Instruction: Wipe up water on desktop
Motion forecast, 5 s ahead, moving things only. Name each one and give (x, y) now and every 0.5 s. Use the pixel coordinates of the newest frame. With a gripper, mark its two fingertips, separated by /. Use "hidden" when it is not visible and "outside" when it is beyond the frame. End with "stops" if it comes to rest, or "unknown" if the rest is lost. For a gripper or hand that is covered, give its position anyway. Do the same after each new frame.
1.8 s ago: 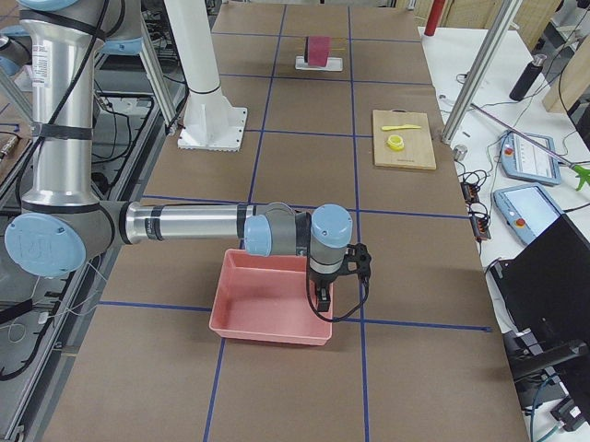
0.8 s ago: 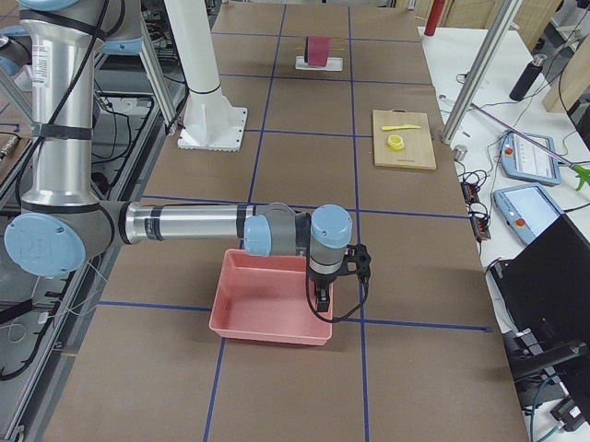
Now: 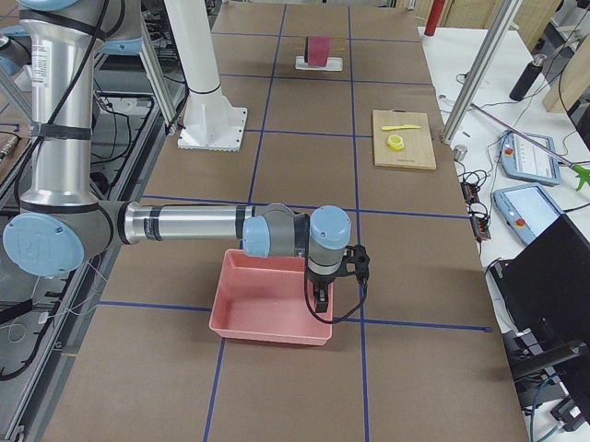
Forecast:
pink cloth: (318, 51) (318, 51) (318, 51) (318, 51) (318, 51) (318, 51) (318, 51) (319, 50) (324, 47) (329, 49) (334, 69)
robot's left gripper: outside/(322, 6) outside/(322, 6) (326, 2)/(322, 6) (327, 13)/(325, 17) (324, 23)/(323, 27) (319, 34)/(318, 39) (318, 38)/(318, 41) (317, 39)/(317, 39) (316, 34)/(316, 34) (329, 30)/(329, 30) (337, 49)/(337, 49)
robot's right gripper: (317, 274)/(319, 305) (319, 272)/(321, 303) (319, 272)/(322, 303) (318, 263)/(321, 294) (315, 263)/(320, 294) (314, 264)/(318, 295) (312, 263)/(317, 294) (311, 264)/(316, 295) (313, 261)/(319, 292) (315, 242)/(327, 269) (325, 193)/(336, 217)

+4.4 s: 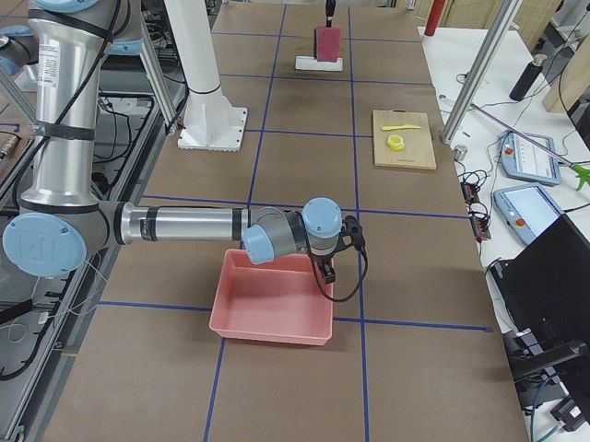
pink cloth: (327, 44) (333, 64) (338, 84) (335, 91) (332, 98) (328, 105) (324, 107) (320, 107) stops
robot's left gripper: (325, 31)/(325, 31) (335, 42)/(335, 42) (338, 67)/(338, 67) (338, 83)/(338, 83) (334, 89)/(334, 89) (329, 92)/(329, 92) (325, 93)/(325, 93) (319, 94)/(320, 94) (318, 95)/(318, 95) (317, 94)/(318, 94) (320, 82)/(325, 81)
robot's right gripper: (315, 249)/(325, 278) (322, 207)/(332, 232) (325, 152)/(334, 175) (314, 111)/(326, 132) (301, 100)/(314, 118) (297, 99)/(309, 115) (301, 97)/(312, 111) (305, 97)/(316, 112) (308, 96)/(316, 107) (312, 100)/(313, 101) (313, 101)/(313, 102)

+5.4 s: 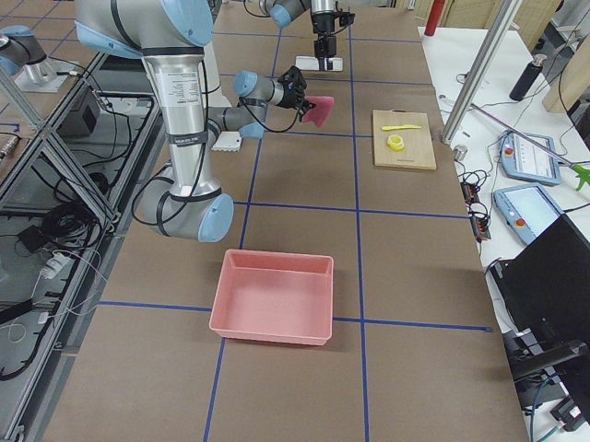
pink cloth: (318, 110) (311, 151) (305, 155) (299, 154) (301, 168) (300, 173) (296, 173) (299, 177) (301, 182) (303, 186) (304, 191)
robot's left gripper: (326, 67)/(334, 66) (337, 56)/(345, 56) (341, 48)/(347, 50) (344, 43)/(349, 45) (347, 36)/(352, 38) (349, 25)/(352, 29) (349, 18)/(351, 22) (349, 12)/(349, 17) stops
robot's right gripper: (313, 120)/(313, 121) (306, 147)/(307, 148) (303, 144)/(303, 145) (297, 142)/(297, 143) (301, 165)/(301, 166) (301, 190)/(302, 191) (297, 169)/(297, 170) (300, 164)/(300, 165) (299, 197)/(299, 198) (302, 197)/(302, 198) (307, 164)/(307, 165)

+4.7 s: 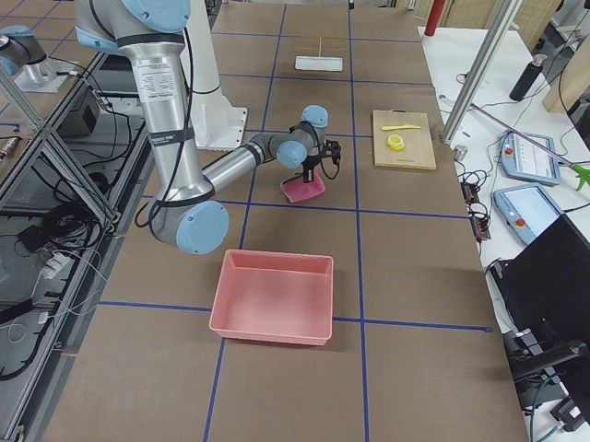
pink cloth: (303, 188) (304, 192) (305, 196) (305, 202) (305, 208) (299, 239) (282, 280) (270, 294) (270, 300) stops
robot's left gripper: (349, 9)/(349, 13) (349, 9)/(349, 13) (348, 7)/(348, 12) (348, 5)/(349, 9) (347, 4)/(347, 8) (345, 4)/(345, 8) (345, 4)/(345, 8) (344, 3)/(344, 7) (344, 2)/(344, 6) outside outside
robot's right gripper: (305, 186)/(305, 187) (308, 161)/(308, 162) (309, 184)/(309, 185) (301, 203)/(301, 204) (308, 201)/(308, 202) (301, 234)/(301, 236) (283, 274)/(283, 276) (273, 283)/(273, 285) (271, 275)/(275, 297) (288, 267)/(296, 296) (295, 271)/(301, 301)

